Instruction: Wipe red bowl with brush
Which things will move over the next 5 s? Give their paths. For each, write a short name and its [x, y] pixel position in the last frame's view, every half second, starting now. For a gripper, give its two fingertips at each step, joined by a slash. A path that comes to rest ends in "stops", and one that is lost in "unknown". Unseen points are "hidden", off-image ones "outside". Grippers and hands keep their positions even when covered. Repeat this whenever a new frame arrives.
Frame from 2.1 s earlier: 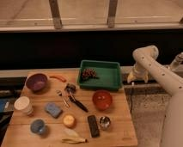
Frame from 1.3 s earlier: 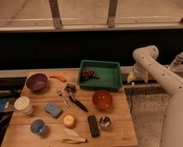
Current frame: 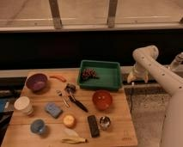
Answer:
robot's right gripper: [128, 82]/[143, 81] [126, 82]/[141, 81] [112, 83]/[126, 79] [109, 79]/[122, 74] [99, 86]/[111, 80] [97, 87]/[110, 80] [89, 90]/[101, 81] [72, 99]/[81, 86] [70, 103]/[78, 89] [72, 105]/[80, 92] [72, 107]/[80, 95]

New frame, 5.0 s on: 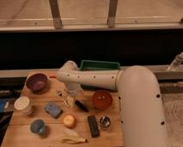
black-handled dish brush: [75, 98] [75, 98] [75, 98] [75, 98] [76, 98] [76, 97] [75, 95] [78, 90] [85, 85] [99, 87] [111, 91]
metal fork: [63, 98] [63, 98] [63, 98] [63, 98] [64, 97] [66, 95] stops
robot's right gripper: [72, 107]/[80, 95] [70, 106]/[78, 94] [68, 104]/[77, 92] [67, 103]/[76, 93] [69, 102]/[75, 95] [72, 99]/[73, 98] [71, 97]/[71, 96] [71, 92]/[72, 91] [77, 85]/[78, 84] [94, 88]/[95, 87] [111, 94]/[112, 93]

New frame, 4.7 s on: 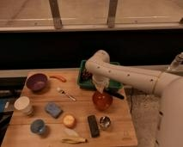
black-handled dish brush: [107, 90] [114, 92] [115, 95] [110, 96] [110, 99] [111, 101] [116, 103] [121, 105] [119, 105] [114, 105] [112, 105]
robot's right gripper: [101, 90]/[102, 89] [113, 95]/[114, 94] [107, 96]/[107, 95] [103, 99]/[103, 98] [105, 104]/[105, 103] [105, 105]/[105, 104] [109, 105]/[110, 105] [115, 108]/[115, 107] [112, 106]/[112, 105] [108, 106]/[109, 106] [104, 107]/[105, 107]

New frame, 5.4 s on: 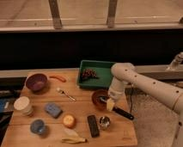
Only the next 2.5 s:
black-handled dish brush: [116, 108] [115, 105] [112, 102] [108, 104] [111, 105] [111, 102]
red bowl: [102, 100] [101, 99] [100, 97] [98, 98] [96, 99] [97, 98]
robot's right gripper: [109, 110]/[109, 109] [109, 108]/[110, 107] [107, 103]/[107, 103] [100, 107]/[101, 107] [104, 110]/[105, 109] [105, 104]/[106, 103]

